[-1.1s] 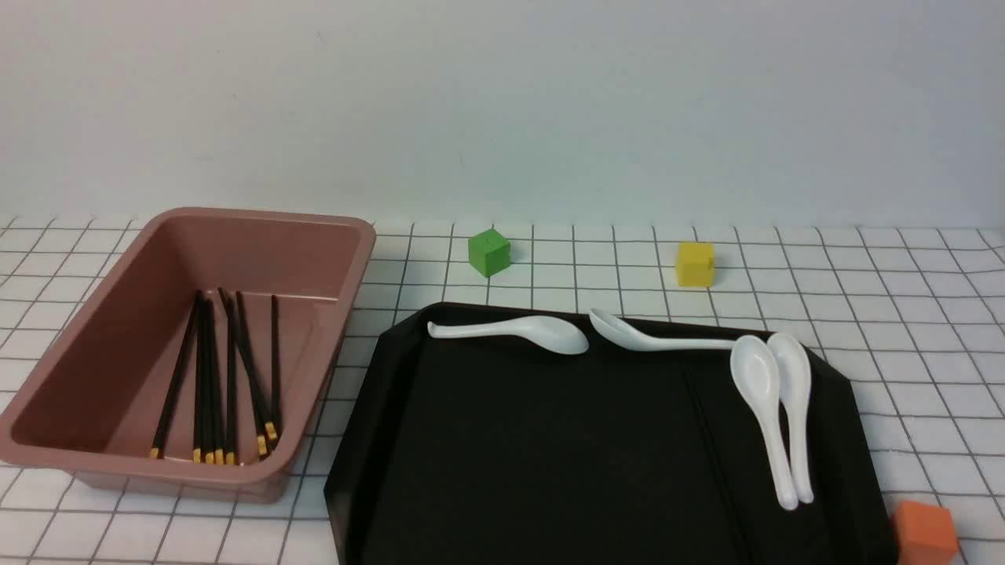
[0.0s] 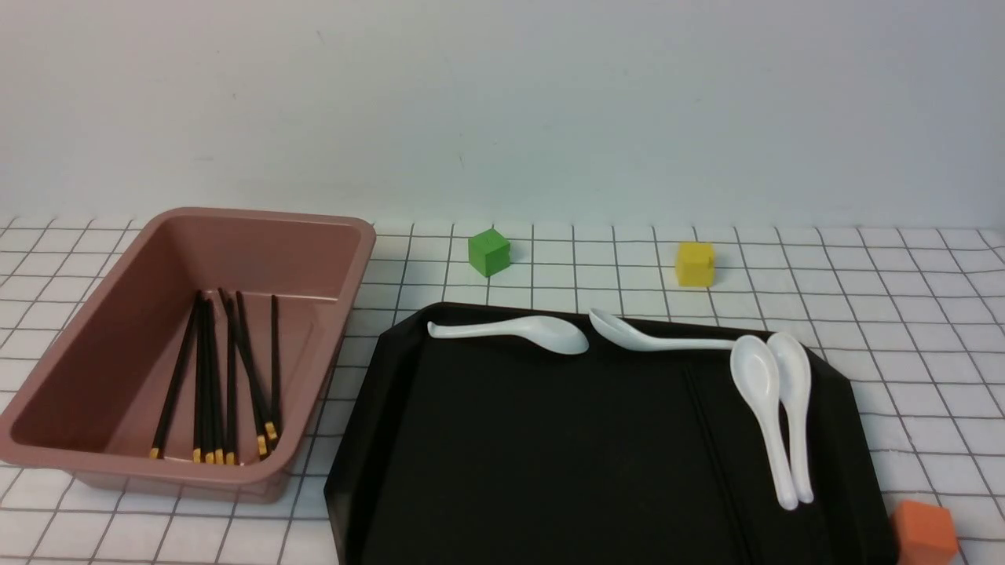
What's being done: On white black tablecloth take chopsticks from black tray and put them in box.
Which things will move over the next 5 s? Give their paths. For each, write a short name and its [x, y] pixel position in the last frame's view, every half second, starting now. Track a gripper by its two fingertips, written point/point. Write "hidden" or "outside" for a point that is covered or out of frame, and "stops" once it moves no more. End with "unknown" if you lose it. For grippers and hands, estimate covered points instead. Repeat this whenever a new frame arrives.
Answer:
black chopstick: [713, 468] [713, 468] [713, 468] [713, 468] [713, 468] [713, 468] [713, 468] [720, 468] [690, 425] [412, 261] [232, 355]
black chopstick: [722, 468] [722, 468] [722, 468] [722, 468] [722, 468] [722, 468] [722, 468] [729, 468] [696, 425] [416, 261] [236, 355]
robot's right gripper: outside outside outside outside [965, 438]/[967, 439] outside [741, 514]/[786, 513] [740, 539]/[772, 538] [753, 514]/[769, 515] [352, 290]/[369, 290] [217, 339]/[251, 334]

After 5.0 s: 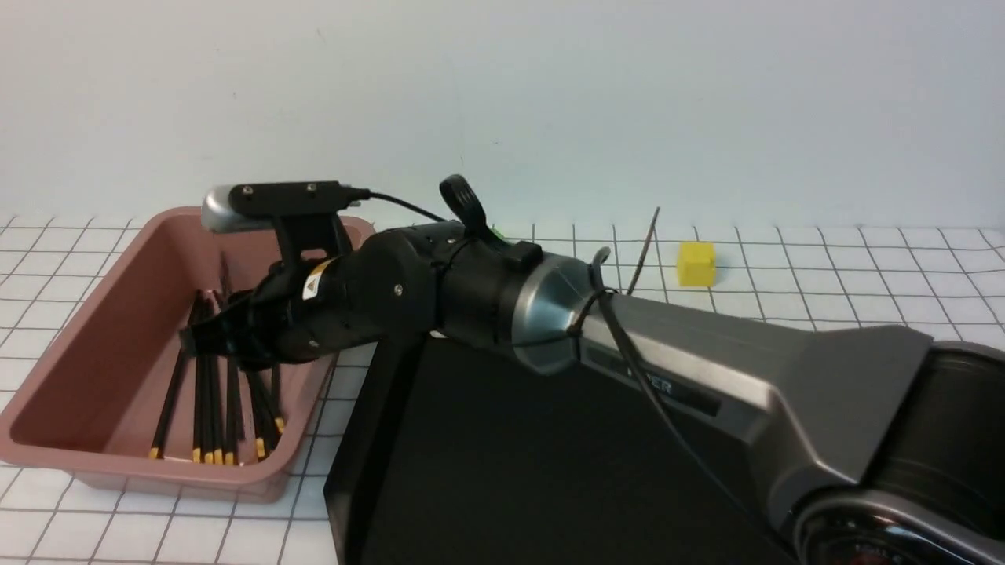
black chopstick: [232, 355] [221, 389] stops
black chopstick: [236, 355] [226, 388] stops
robot's right gripper: [217, 339]/[251, 334] [356, 238]/[356, 238] [840, 308]/[840, 307] [867, 489]/[868, 487] [859, 526]/[861, 522] [866, 530]/[868, 526] outside outside stops

